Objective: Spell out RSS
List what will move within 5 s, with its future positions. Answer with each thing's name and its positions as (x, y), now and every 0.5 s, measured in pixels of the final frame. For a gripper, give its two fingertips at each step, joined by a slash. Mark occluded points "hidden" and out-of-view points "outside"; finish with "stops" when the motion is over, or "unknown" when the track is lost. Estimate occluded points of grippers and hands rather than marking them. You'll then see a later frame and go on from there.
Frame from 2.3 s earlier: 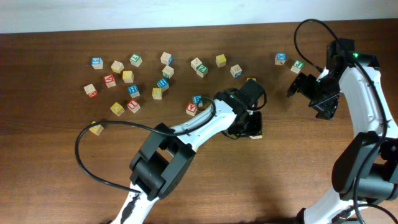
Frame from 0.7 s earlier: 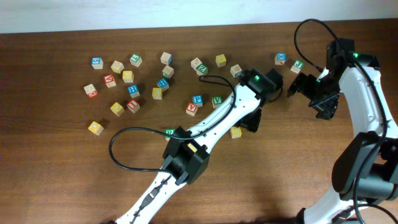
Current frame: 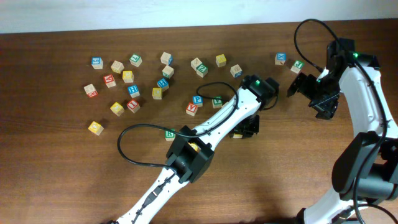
yellow S block: (238, 133) (229, 127) (217, 121) (214, 139) (212, 141) (212, 141) (212, 141) (212, 141) (215, 140) stops
yellow S block: (192, 149) hidden (192, 149) (192, 149) (192, 149) (192, 149) (192, 149) (192, 149) (199, 144) stops
robot's left gripper: (234, 135)/(243, 137) (228, 130)/(234, 130) (216, 124)/(222, 124) (207, 146)/(216, 145) (206, 141)/(219, 139) (201, 125)/(221, 123) (179, 152)/(197, 152) (188, 149)/(195, 150) (199, 143)/(206, 142) (189, 147)/(205, 146) (155, 123)/(174, 120)

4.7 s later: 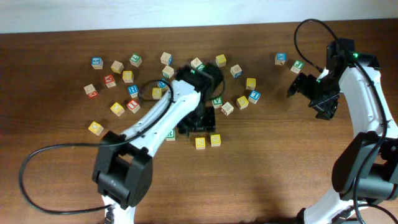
green R block: (170, 134) (170, 134) (172, 134) (172, 137) (179, 142) (183, 144) stops
robot's left gripper: (190, 136)/(207, 135) (157, 136)/(176, 133) (168, 138)/(178, 138) (169, 137)/(174, 137) (180, 146)/(186, 146) (174, 146)/(191, 145) (134, 111)/(142, 109) (161, 144)/(161, 144) (170, 145)/(170, 145) (173, 147)/(173, 147) (178, 147)/(178, 147)
robot's right gripper: (288, 96)/(312, 114) (288, 96)/(312, 114) (288, 96)/(312, 114) (288, 96)/(312, 114) (288, 96)/(312, 114) (288, 96)/(312, 114) (288, 96)/(312, 114) (269, 123)/(269, 123) (227, 139)/(227, 139) (220, 143)/(220, 143) (220, 143)/(220, 143)

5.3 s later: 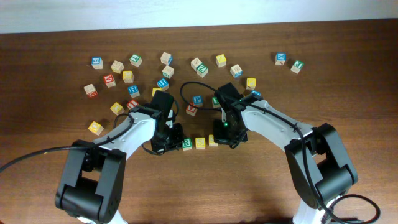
robot's left gripper: (179, 147)/(179, 147) (183, 145)/(183, 145) (166, 148)/(166, 148) (156, 144)/(156, 144) (153, 145)/(153, 145) (153, 145)/(153, 145) (177, 145)/(177, 145) (182, 146)/(182, 146) (140, 141)/(159, 133) (134, 144)/(163, 132) (134, 144)/(163, 132)
robot's right gripper: (220, 143)/(220, 143) (216, 144)/(216, 144) (227, 146)/(227, 146) (211, 128)/(211, 128) (206, 134)/(206, 134) (206, 135)/(207, 135) (222, 142)/(222, 142) (215, 144)/(215, 144) (257, 140)/(264, 140) (275, 168)/(312, 170) (281, 140)/(315, 139)

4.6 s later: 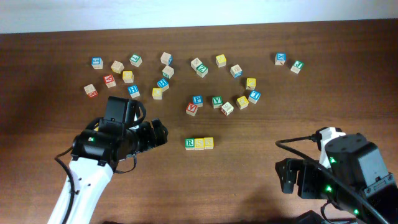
robot's left gripper: (134, 144)/(163, 132) (134, 144)/(163, 132) (134, 144)/(163, 132) (134, 144)/(163, 132) (130, 147)/(160, 136) (118, 144)/(150, 151) (98, 144)/(131, 140) stops
robot's right gripper: (276, 167)/(313, 169) (279, 141)/(312, 138) (277, 136)/(310, 132) stops

